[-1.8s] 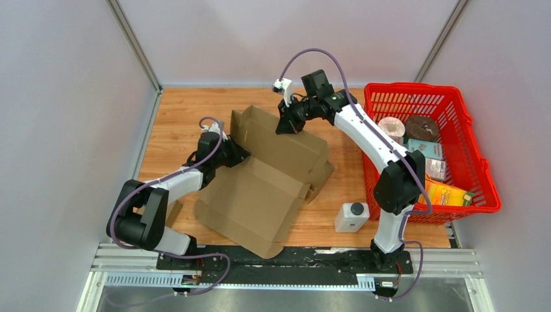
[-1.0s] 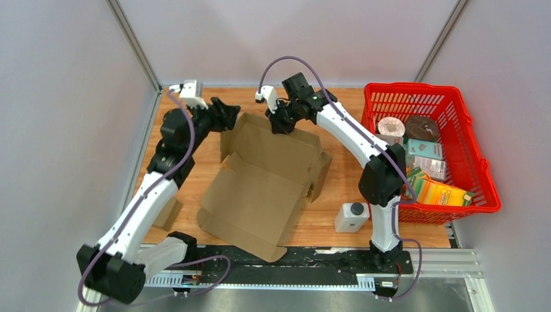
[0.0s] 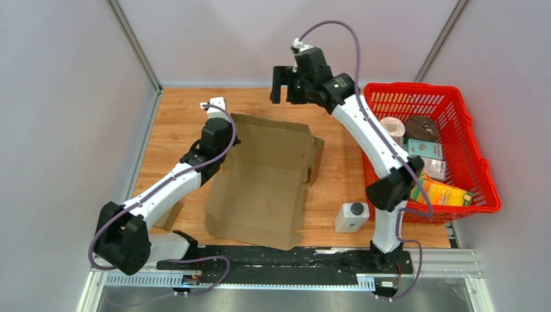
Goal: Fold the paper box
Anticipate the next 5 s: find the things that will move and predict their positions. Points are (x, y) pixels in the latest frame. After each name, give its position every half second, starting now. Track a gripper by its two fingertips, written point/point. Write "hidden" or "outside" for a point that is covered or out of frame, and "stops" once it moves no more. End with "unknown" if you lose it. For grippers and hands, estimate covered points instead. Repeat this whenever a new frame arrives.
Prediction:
brown cardboard box: (262, 181) (261, 183) (268, 180) (274, 180) (280, 180) (287, 177) (291, 172) (290, 164) (290, 164) (289, 165) (285, 168)
robot's left gripper: (232, 127)/(232, 127) (229, 130)/(229, 130) (228, 134)/(228, 134) (199, 145)/(211, 142) (207, 166)/(214, 164) (227, 170)/(233, 169) (205, 168)/(215, 164) (228, 157)/(235, 157) (238, 159)/(247, 160) (242, 156)/(250, 156) (235, 150)/(240, 149)
robot's right gripper: (272, 98)/(298, 97) (254, 108)/(268, 130) (258, 120)/(259, 124) (264, 125)/(264, 126) (265, 123)/(265, 124) (266, 128)/(267, 129) (270, 128)/(270, 128) (265, 119)/(265, 119) (265, 123)/(266, 123) (269, 127)/(269, 127) (269, 128)/(269, 128)

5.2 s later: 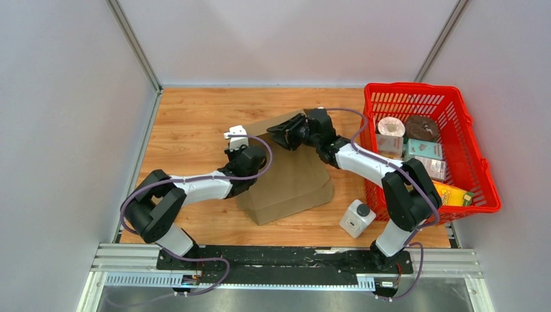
brown cardboard box: (283, 169) (276, 174) stops
robot's left gripper: (235, 148)/(235, 148) (230, 151)/(230, 151) (229, 153)/(229, 153) (229, 154)/(229, 154) stops
robot's right gripper: (269, 128)/(271, 135) (283, 121)/(305, 121) (289, 126)/(300, 128) (295, 131)/(311, 134) (305, 143)/(305, 143) (299, 139)/(299, 139) (293, 149)/(293, 149) (307, 138)/(307, 138) (294, 143)/(294, 143) (288, 147)/(289, 147) (300, 165)/(306, 165)

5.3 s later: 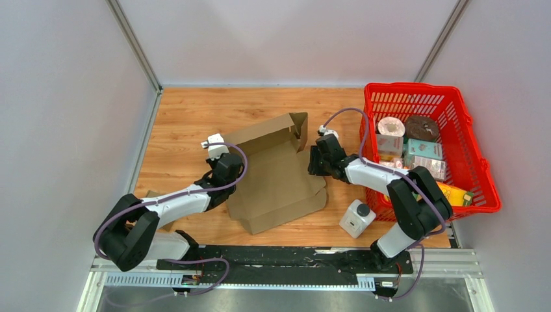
robot's left gripper: (225, 157)/(225, 157) (225, 157)/(225, 157) (225, 157)/(225, 157) (225, 157)/(225, 157) (226, 158)/(226, 158) (227, 158)/(227, 158) (225, 158)/(225, 158) (225, 159)/(225, 159) (221, 161)/(221, 161) (213, 168)/(229, 160) (261, 198)/(271, 205)
robot's right gripper: (309, 168)/(318, 169) (304, 160)/(320, 160) (297, 137)/(307, 136) (299, 134)/(300, 134) (283, 162)/(295, 161) (306, 138)/(320, 131) (286, 134)/(292, 130) (287, 127)/(287, 127) (286, 128)/(286, 128) (286, 167)/(309, 160) (315, 192)/(337, 189)

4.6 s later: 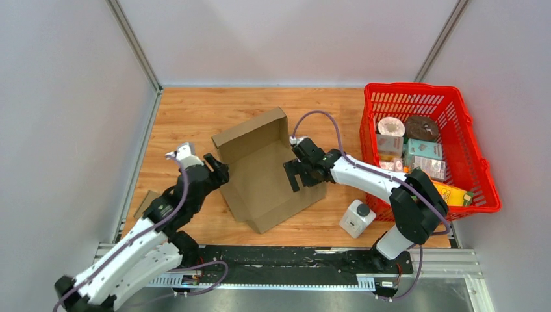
brown cardboard box: (269, 171) (269, 170) (266, 169) (266, 169) (262, 162) (257, 153) (228, 157) (242, 156) (256, 155) (261, 152) (258, 149)
robot's left gripper: (213, 171)/(228, 165) (271, 209)/(282, 222) (292, 203)/(301, 221) (292, 208)/(301, 226) (286, 192)/(294, 205) (278, 186)/(278, 186) (258, 137)/(258, 137) (253, 130)/(253, 130) (239, 132)/(246, 119) (204, 134)/(219, 130) (217, 117)/(221, 117)
robot's right gripper: (296, 186)/(318, 178) (315, 194)/(328, 193) (313, 188)/(315, 188) (319, 187)/(319, 187) (315, 183)/(315, 183) (311, 166)/(331, 165) (305, 164)/(328, 157) (298, 183)/(317, 173) (303, 156)/(304, 155) (299, 135)/(299, 135) (298, 139)/(308, 134)

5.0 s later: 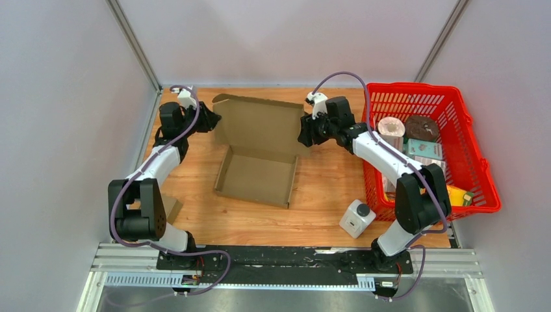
brown cardboard box: (258, 149) (261, 147) (268, 155) (266, 166) (264, 173) (255, 181) (253, 183) (252, 186) (255, 190) stops
robot's left gripper: (218, 116)/(221, 116) (226, 125)/(226, 125) (229, 135)/(229, 135) (230, 148)/(230, 148) (229, 157)/(229, 157) (226, 161)/(226, 161) (216, 186)/(224, 181) (206, 199)/(210, 197) (233, 181)/(236, 180) (227, 182)/(238, 179) (217, 174)/(230, 167)
robot's right gripper: (299, 139)/(308, 134) (302, 139)/(302, 139) (304, 141)/(304, 141) (305, 151)/(305, 151) (302, 169)/(306, 169) (306, 209)/(330, 205) (261, 170)/(285, 160) (253, 203)/(267, 196) (266, 204)/(282, 199) (293, 185)/(312, 183) (298, 180)/(306, 179)

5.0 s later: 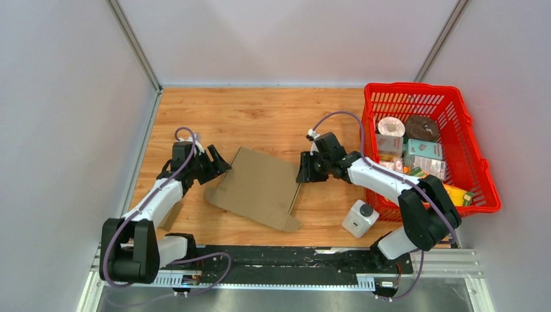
brown cardboard box: (257, 188) (264, 188) (271, 187) (275, 184) (277, 181) (274, 181) (269, 183) (269, 192) (268, 191) (273, 182) (280, 178)
robot's left gripper: (217, 174)/(230, 167) (219, 172)/(232, 166) (228, 180)/(239, 174) (239, 181)/(247, 173) (248, 172)/(251, 165) (246, 177)/(249, 168) (240, 185)/(245, 174) (238, 189)/(242, 177) (225, 188)/(234, 175) (194, 165)/(207, 158) (208, 171)/(217, 171)
robot's right gripper: (298, 180)/(306, 179) (303, 172)/(308, 173) (307, 170)/(309, 170) (309, 167)/(311, 168) (310, 166)/(315, 167) (289, 181)/(312, 168) (259, 217)/(268, 191) (258, 208)/(265, 190) (260, 205)/(266, 192) (265, 195)/(270, 180) (264, 193)/(271, 175)

